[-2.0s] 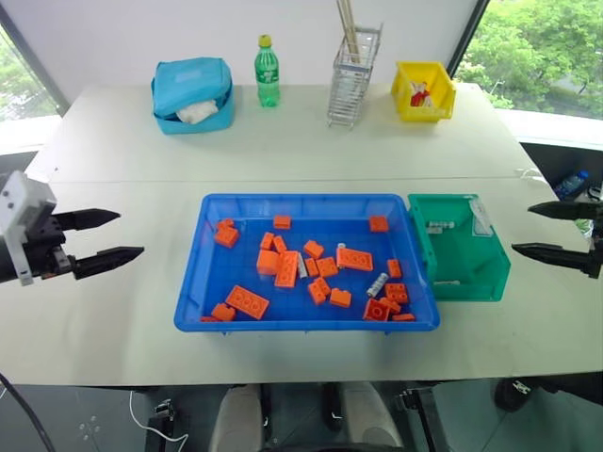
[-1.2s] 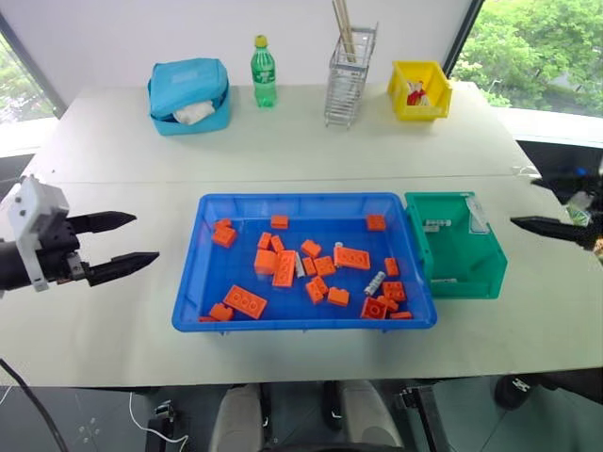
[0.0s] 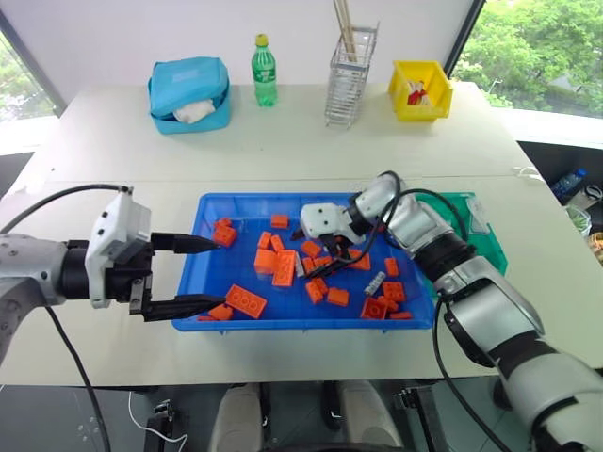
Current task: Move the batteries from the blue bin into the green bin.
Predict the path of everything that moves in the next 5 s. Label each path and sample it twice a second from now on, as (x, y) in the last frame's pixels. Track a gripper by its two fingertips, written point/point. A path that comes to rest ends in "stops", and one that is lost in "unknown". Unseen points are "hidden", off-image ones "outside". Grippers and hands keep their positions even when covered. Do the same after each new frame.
silver battery: (299, 265) (340, 248) (393, 227) (445, 206) (428, 249) hidden hidden hidden hidden hidden hidden
silver battery: hidden hidden hidden (339, 255) (339, 255) (339, 255) (332, 255) (321, 254) stops
long orange brick: (352, 258) (352, 258) (352, 258) (352, 258) (352, 258) (352, 258) (347, 247) (336, 231) (332, 230) (331, 231) (326, 231)
left gripper: (220, 246)/(227, 299) (229, 243)/(235, 296) (240, 240)/(244, 292) (252, 236)/(253, 288) (253, 235)/(255, 286) (254, 233)/(256, 283) (252, 231)/(256, 282) (253, 225)/(257, 276) (251, 224)/(257, 276) (246, 225)/(255, 277) (241, 225)/(253, 278)
right gripper: (290, 237)/(305, 277) (337, 230)/(343, 265) (393, 212)/(388, 243) (449, 194)/(432, 221) (443, 183)/(425, 221) (356, 232)/(353, 271) (330, 227)/(331, 252) (302, 222)/(302, 242) (312, 234)/(319, 260) (306, 234)/(323, 264) (299, 237)/(322, 271)

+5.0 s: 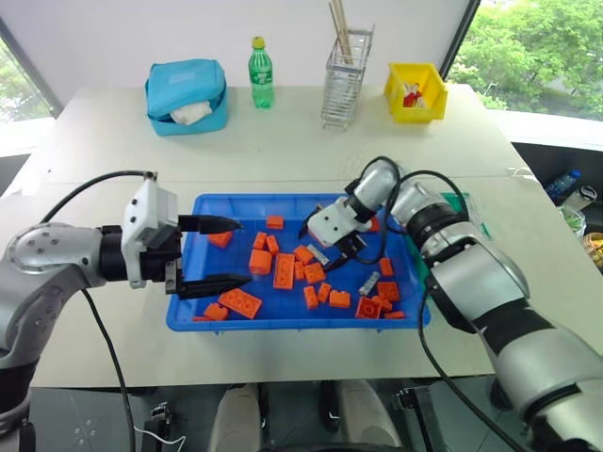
silver battery: (318, 254) (319, 253) (322, 250) (322, 252) (316, 276) (314, 283) stops
long orange brick: (326, 231) hidden hidden (334, 230) (338, 231) (341, 230) (346, 230) (346, 230) hidden hidden hidden
square orange brick: (315, 273) (301, 280) (301, 280) (301, 280) (298, 284) stops
narrow orange brick: (301, 270) (289, 271) stops
left gripper: (241, 225)/(253, 278) (242, 219)/(253, 271) (243, 216)/(253, 268) (244, 215)/(253, 266) (244, 215)/(253, 266) (247, 221)/(255, 272) (246, 236)/(253, 289) (253, 238)/(255, 291) (252, 234)/(256, 286) (252, 233)/(257, 283) (247, 231)/(255, 282)
right gripper: (299, 237)/(322, 271) (303, 252)/(317, 273) (303, 239)/(323, 268) (307, 233)/(327, 264) (320, 243)/(331, 258) (318, 250)/(330, 270) (309, 264)/(328, 299) (305, 255)/(316, 297) (312, 250)/(328, 293) (305, 249)/(339, 279) (306, 265)/(331, 288)

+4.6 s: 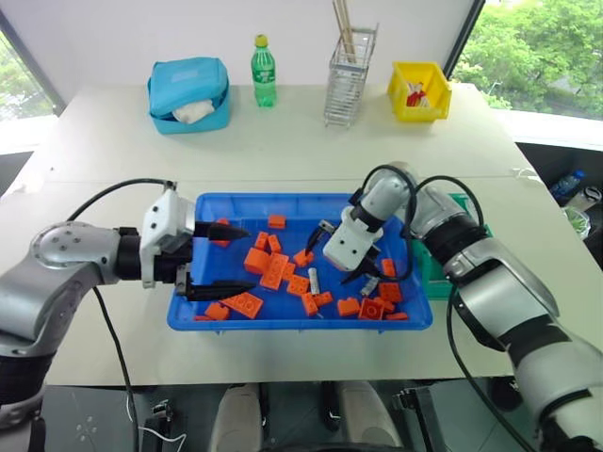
silver battery: (313, 281) (314, 283) (314, 285) (337, 280) (401, 274) (452, 269) (452, 269) (452, 269) (454, 270) stops
silver battery: (370, 283) (370, 283) (370, 283) (370, 283) (370, 283) (370, 283) (371, 283) (370, 282) (366, 278) (362, 273) (368, 246)
left gripper: (250, 234)/(256, 285) (247, 231)/(255, 282) (244, 227)/(254, 278) (247, 224)/(259, 274) (255, 223)/(265, 271) (263, 225)/(271, 271) (267, 235)/(273, 284) (261, 235)/(269, 284) (264, 228)/(271, 277) (266, 221)/(273, 270) (264, 220)/(271, 269)
right gripper: (305, 255)/(340, 283) (306, 268)/(329, 289) (306, 280)/(318, 294) (331, 265)/(333, 280) (399, 223)/(390, 248) (435, 201)/(424, 236) (363, 254)/(378, 293) (356, 260)/(368, 291) (355, 254)/(363, 284) (353, 247)/(358, 277) (362, 230)/(367, 251)

